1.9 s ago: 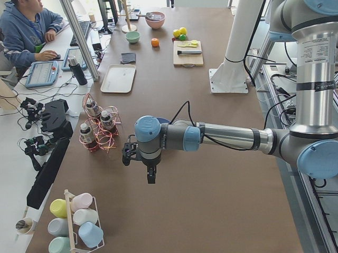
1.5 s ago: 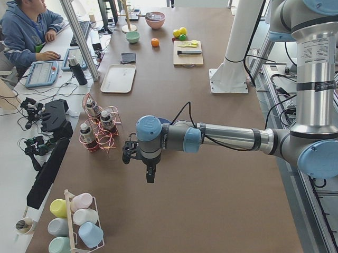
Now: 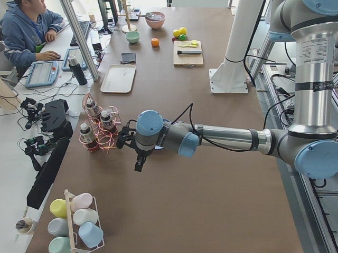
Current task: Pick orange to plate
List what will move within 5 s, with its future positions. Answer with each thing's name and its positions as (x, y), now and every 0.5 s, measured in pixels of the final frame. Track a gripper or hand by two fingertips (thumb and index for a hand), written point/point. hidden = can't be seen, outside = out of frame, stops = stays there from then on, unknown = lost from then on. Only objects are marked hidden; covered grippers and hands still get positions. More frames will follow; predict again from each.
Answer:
blue plate: (157, 133) (157, 133) (157, 133) (157, 133) (160, 131) (163, 130) (158, 108) (154, 87) (158, 82) (162, 76) (162, 77)
left gripper: (138, 171)/(139, 168) (138, 165)/(140, 162) (139, 160)/(141, 156) (140, 154)/(142, 151) (145, 153)/(147, 148) (150, 151)/(152, 146) (148, 126)/(151, 121) (148, 102)/(150, 98) (155, 95)/(156, 91) (162, 88)/(163, 84) (157, 92)/(159, 88)

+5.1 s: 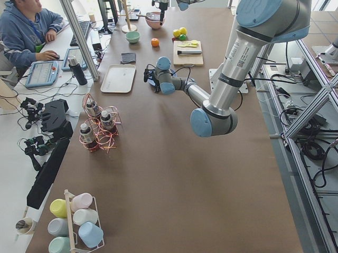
orange: (155, 42) (155, 42) (155, 42) (155, 42) (155, 42) (155, 42) (155, 42) (155, 44) (155, 50) (155, 55) (158, 65)
left gripper: (156, 93)/(158, 89) (146, 105)/(145, 102) (136, 118)/(133, 114) (135, 135)/(132, 132) (134, 153)/(131, 149) (134, 170)/(130, 166) (135, 170)/(131, 166) stops
right gripper: (161, 25)/(162, 23) (158, 27)/(160, 25) (156, 29)/(157, 27) (154, 33)/(155, 31) (152, 38)/(153, 35) (150, 42)/(151, 39) (151, 44)/(153, 40) (152, 47)/(154, 43) (152, 53)/(155, 48) (152, 58)/(155, 54) (155, 68)/(158, 63)

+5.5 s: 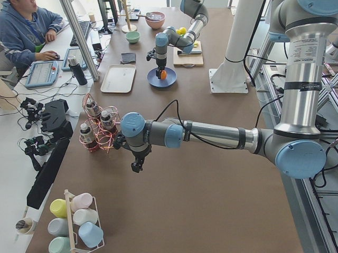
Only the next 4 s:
left gripper: (137, 172)/(133, 168) (140, 175)/(135, 171) (142, 178)/(138, 174) (145, 180)/(140, 177) (146, 183)/(142, 179) (147, 184)/(143, 180) (148, 185)/(143, 181) (149, 189)/(144, 185) (150, 192)/(145, 188)
right gripper: (159, 78)/(162, 73) (154, 66)/(156, 61) (149, 54)/(151, 50) (145, 43)/(145, 40) outside outside outside outside outside
hand on the left: (54, 53)/(58, 55) (54, 53)/(58, 55) (54, 53)/(58, 55) (53, 53)/(58, 54) (54, 53)/(59, 55) (55, 53)/(60, 56) (52, 51)/(56, 54) (46, 45)/(50, 49) (40, 40)/(43, 44)

